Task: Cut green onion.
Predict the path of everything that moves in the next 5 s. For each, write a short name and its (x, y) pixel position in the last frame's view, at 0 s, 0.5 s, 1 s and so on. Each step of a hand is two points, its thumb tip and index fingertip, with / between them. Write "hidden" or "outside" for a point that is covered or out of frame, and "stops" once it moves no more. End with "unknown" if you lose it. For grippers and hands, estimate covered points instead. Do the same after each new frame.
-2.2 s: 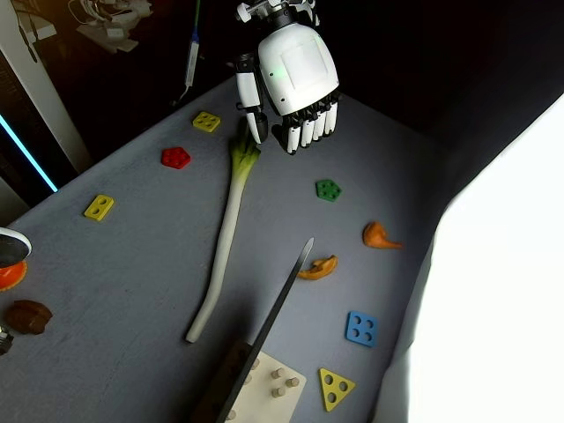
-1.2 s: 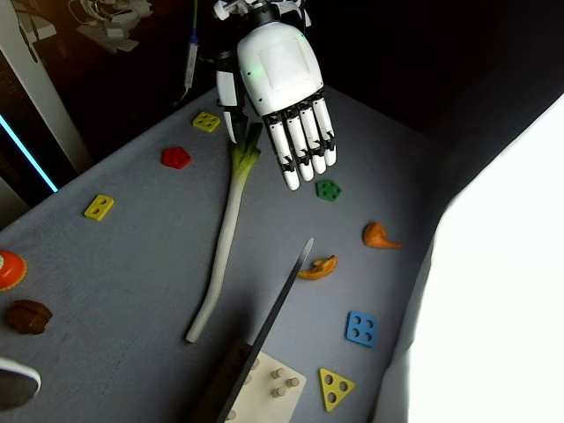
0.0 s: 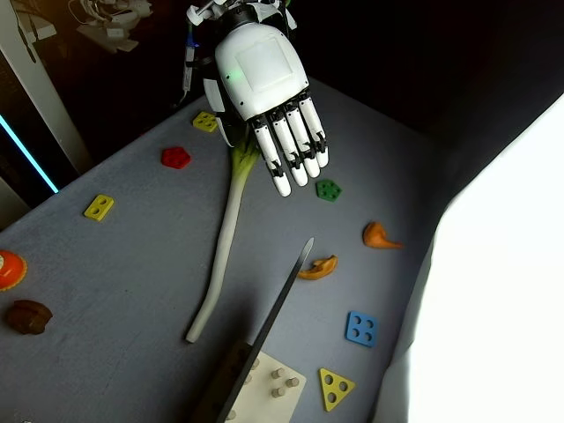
large kitchen knife: (245, 375) (245, 375) (245, 375) (245, 375) (245, 375) (245, 375) (241, 375) (236, 375) (232, 375) (237, 374) (243, 373)
wooden peg board: (249, 397) (249, 397) (249, 397) (249, 397) (249, 397) (249, 397) (244, 396) (239, 395) (234, 394) (237, 397) (240, 399)
right robot hand: (232, 146)/(286, 195) (220, 147)/(279, 189) (209, 148)/(273, 178) (201, 152)/(267, 169) (192, 160)/(257, 173) (181, 160)/(244, 172) (178, 164)/(242, 174) (176, 167)/(239, 176) (174, 170)/(237, 178) (177, 173)/(240, 180) (181, 177)/(243, 182)

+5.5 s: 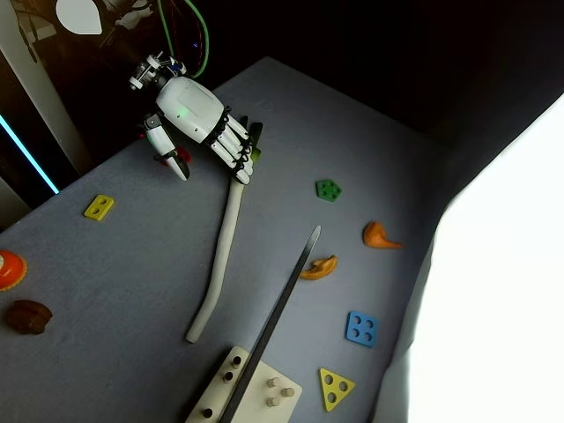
large kitchen knife: (248, 372) (215, 357) (189, 323) (173, 284) (176, 277) (179, 269) (169, 272) (149, 282) (143, 291) (158, 298) (171, 308)
left robot hand: outside (123, 421)/(159, 421) (104, 383)/(139, 410) (81, 326)/(115, 388) (100, 311)/(132, 365) (118, 295)/(148, 341) (111, 293)/(141, 336) (87, 300)/(119, 343) (74, 310)/(108, 357) (77, 326)/(115, 383) (79, 339)/(121, 404)

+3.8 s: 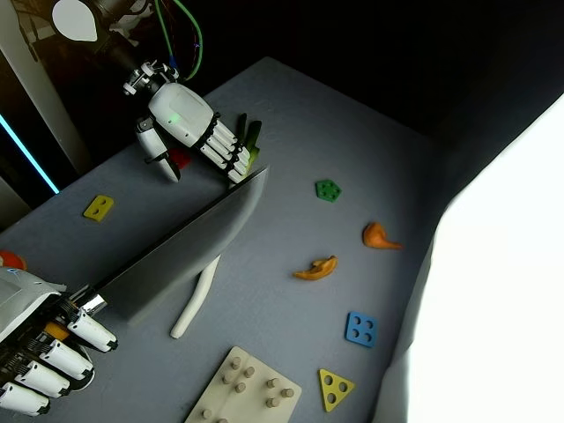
green onion: (222, 226) (223, 226) (224, 226) (225, 228) (225, 230) (222, 234) (204, 251) (201, 254) stops
large kitchen knife: (137, 288) (152, 295) (166, 302) (178, 322) (189, 345) (200, 364) (214, 371) (220, 373) (223, 374) (225, 374) (230, 376)
left robot hand: (72, 304)/(105, 347) (75, 320)/(112, 373) (79, 336)/(119, 398) outside outside outside outside outside outside outside outside
right robot hand: (176, 182)/(239, 182) (177, 182)/(239, 182) (179, 182)/(240, 182) (178, 182)/(239, 184) (178, 183)/(238, 185) (176, 185)/(236, 188) (169, 192)/(233, 201) (175, 194)/(242, 209) (185, 194)/(254, 215) (190, 193)/(258, 219) (193, 189)/(263, 217)

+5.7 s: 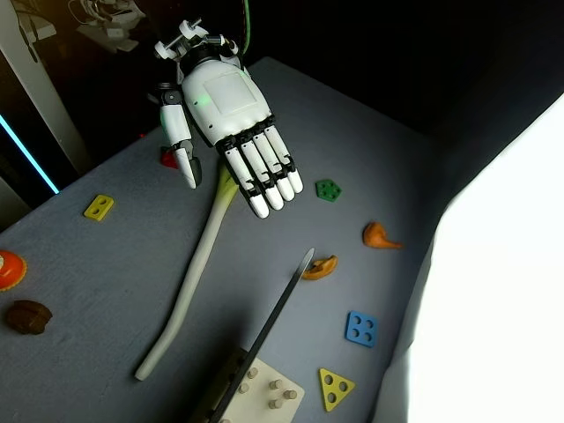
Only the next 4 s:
left robot hand: outside outside outside outside outside outside outside (42, 257)/(83, 313) (36, 259)/(46, 315)
right robot hand: (194, 188)/(264, 217) (193, 188)/(267, 215) (191, 187)/(263, 215) (187, 186)/(258, 216) (183, 186)/(255, 216) (172, 183)/(242, 213) (158, 180)/(226, 210) (157, 177)/(210, 195) (168, 174)/(201, 175)

